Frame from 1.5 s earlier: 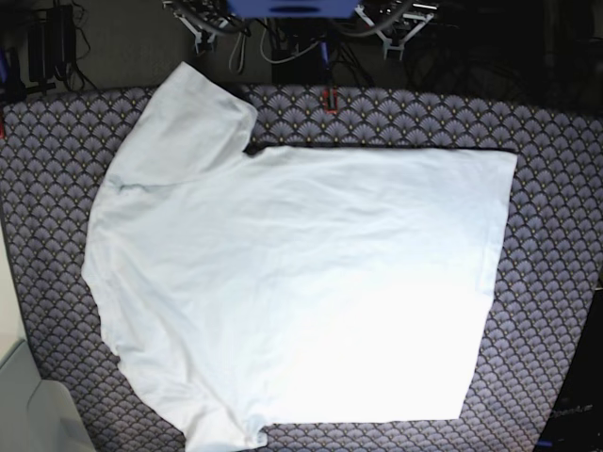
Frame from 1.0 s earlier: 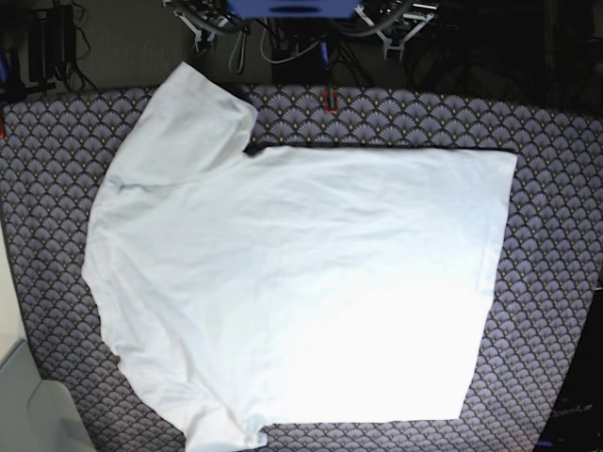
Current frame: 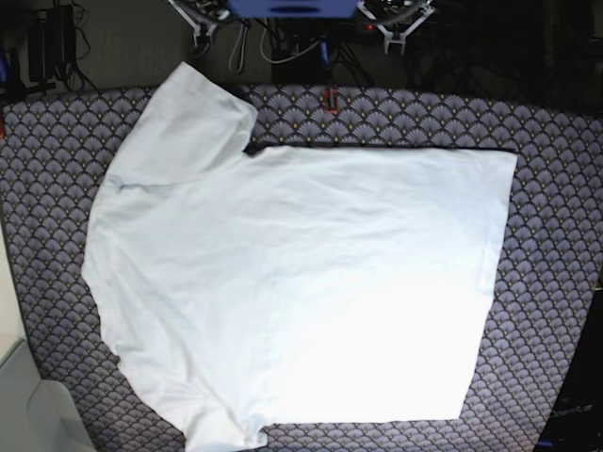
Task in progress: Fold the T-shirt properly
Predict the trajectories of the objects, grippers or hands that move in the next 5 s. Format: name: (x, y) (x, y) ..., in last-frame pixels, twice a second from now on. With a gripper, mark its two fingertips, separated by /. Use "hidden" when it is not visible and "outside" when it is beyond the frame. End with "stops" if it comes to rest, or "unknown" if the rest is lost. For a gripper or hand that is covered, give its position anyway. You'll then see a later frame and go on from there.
robot's left gripper: (382, 15)/(382, 15) (405, 17)/(405, 17) (411, 47)/(411, 47) (417, 75)/(417, 75) (448, 82)/(402, 76) (448, 83)/(402, 76) (449, 83)/(403, 77) (472, 117)/(425, 113) (508, 142)/(467, 150) (527, 152)/(490, 165) (513, 167)/(477, 180)
robot's right gripper: (220, 5)/(218, 5) (186, 14)/(184, 14) (160, 60)/(159, 60) (201, 90)/(178, 96) (179, 105)/(157, 108) (167, 102)/(146, 104) (163, 108)/(144, 109) (177, 108)/(167, 109) (173, 108)/(171, 109) stops

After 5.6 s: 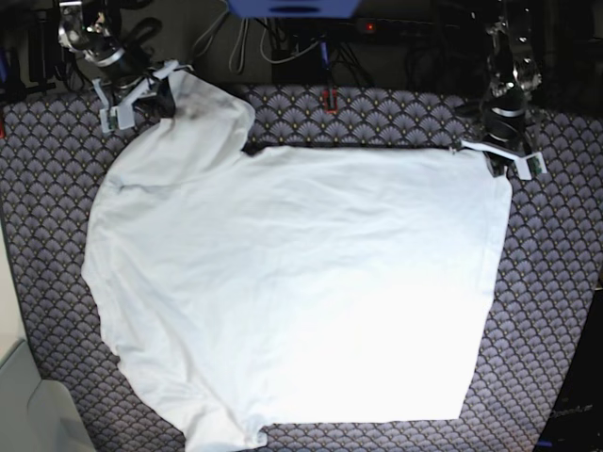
white T-shirt: (284, 273) (286, 265) (291, 245) (293, 242) (292, 248) (293, 263) (294, 280) (296, 288) stops
robot's left gripper: (492, 173)/(490, 173) (496, 153)/(494, 154) (503, 129)/(501, 130) (515, 129)/(513, 130) (516, 151)/(514, 151) (528, 193)/(526, 194) (521, 200)/(519, 201) (521, 221)/(519, 222) (516, 210)/(514, 211) stops
robot's right gripper: (172, 111)/(170, 111) (166, 112)/(164, 112) (154, 86)/(152, 86) (148, 77)/(146, 78) (148, 119)/(146, 119) (134, 176)/(132, 177) (128, 226)/(126, 226) (133, 235)/(131, 235) (144, 251)/(142, 251) (147, 275)/(145, 275) (167, 261)/(165, 262)

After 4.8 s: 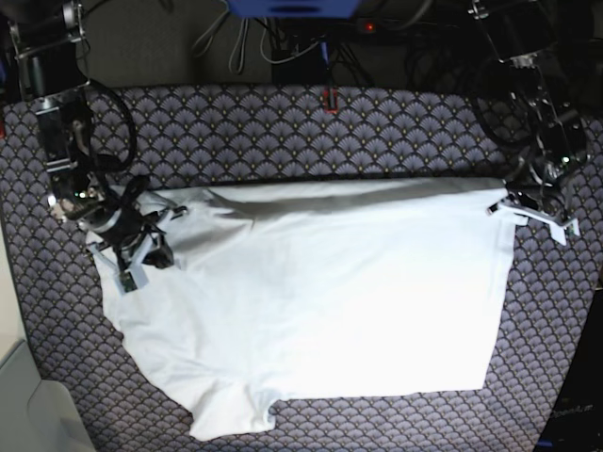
robot's left gripper: (516, 210)/(514, 211) (515, 210)/(514, 211) (517, 215)/(515, 216) (505, 241)/(503, 242) (512, 243)/(510, 244) (525, 230)/(494, 244) (522, 219)/(490, 233) (518, 222)/(487, 236) (505, 253)/(491, 261) (533, 223)/(519, 231) (551, 196)/(519, 214)
robot's right gripper: (171, 262)/(169, 263) (178, 266)/(176, 267) (178, 273)/(176, 274) (178, 273)/(176, 274) (177, 273)/(175, 274) (186, 267)/(165, 278) (177, 269)/(152, 281) (156, 293)/(127, 304) (133, 253)/(104, 263) (131, 236)/(102, 245) (138, 224)/(109, 235)

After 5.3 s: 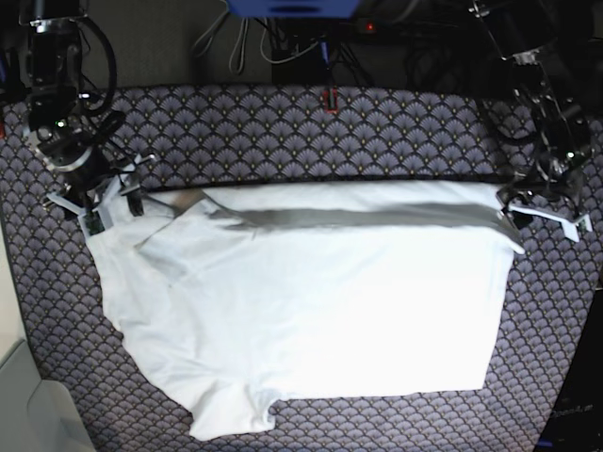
robot's left gripper: (544, 205)/(513, 225) (524, 200)/(491, 217) (523, 200)/(493, 215) (510, 206)/(506, 208) (511, 206)/(508, 208) (511, 205)/(508, 206) (511, 203)/(508, 205) (511, 203)/(508, 205) (511, 203)/(508, 205) (512, 204)/(509, 205) (522, 207)/(520, 208)
robot's right gripper: (142, 212)/(114, 224) (128, 213)/(100, 222) (128, 213)/(100, 222) (113, 217)/(85, 225) (114, 216)/(85, 224) (118, 195)/(87, 202) (118, 195)/(87, 202) (130, 194)/(100, 202) (133, 191)/(103, 198) (131, 200)/(124, 202) (121, 199)/(118, 201)

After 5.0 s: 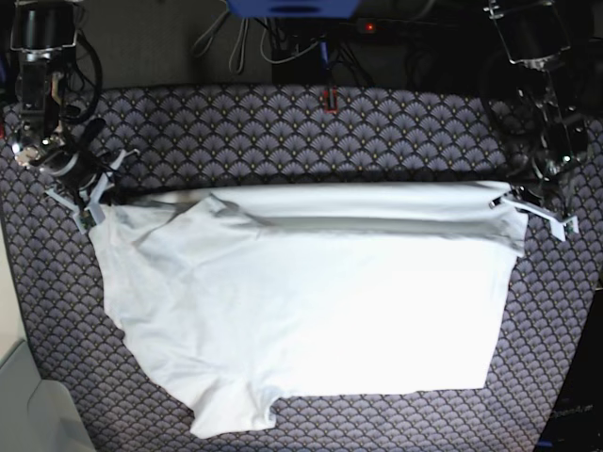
white T-shirt: (299, 291) (301, 282) (301, 257) (302, 234) (302, 232) (302, 227) (302, 225) (303, 227) (304, 229) (303, 223) (301, 214)
robot's left gripper: (522, 207)/(520, 208) (528, 200)/(525, 202) (531, 170)/(528, 171) (532, 150)/(529, 150) (537, 143)/(534, 143) (537, 144)/(534, 145) (550, 154)/(547, 155) (545, 154)/(543, 155) (561, 155)/(558, 156) (555, 142)/(553, 143) (537, 136)/(534, 137)
robot's right gripper: (121, 199)/(118, 201) (123, 188)/(120, 190) (115, 157)/(112, 160) (123, 117)/(119, 119) (120, 114)/(117, 116) (120, 109)/(117, 111) (100, 130)/(97, 133) (100, 121)/(97, 124) (91, 138)/(88, 141) (99, 120)/(95, 122) (119, 92)/(116, 94)

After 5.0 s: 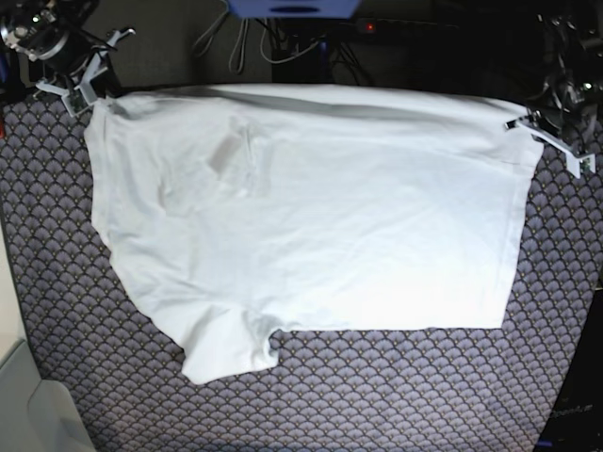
robot's left gripper: (537, 136)/(534, 137) (546, 126)/(528, 131) (545, 123)/(527, 128) (545, 118)/(526, 122) (555, 126)/(536, 130) (559, 136)/(540, 140) (576, 169)/(551, 177) (568, 220)/(544, 232) (547, 277)/(524, 289) (531, 295)/(506, 301) (532, 303)/(508, 311)
robot's right gripper: (119, 92)/(116, 94) (124, 73)/(115, 79) (125, 72)/(109, 84) (106, 90)/(89, 102) (94, 93)/(76, 105) (79, 129)/(62, 140) (74, 179)/(56, 189) (79, 219)/(61, 225) (103, 257)/(86, 265) (129, 290)/(101, 300) (160, 288)/(134, 297)

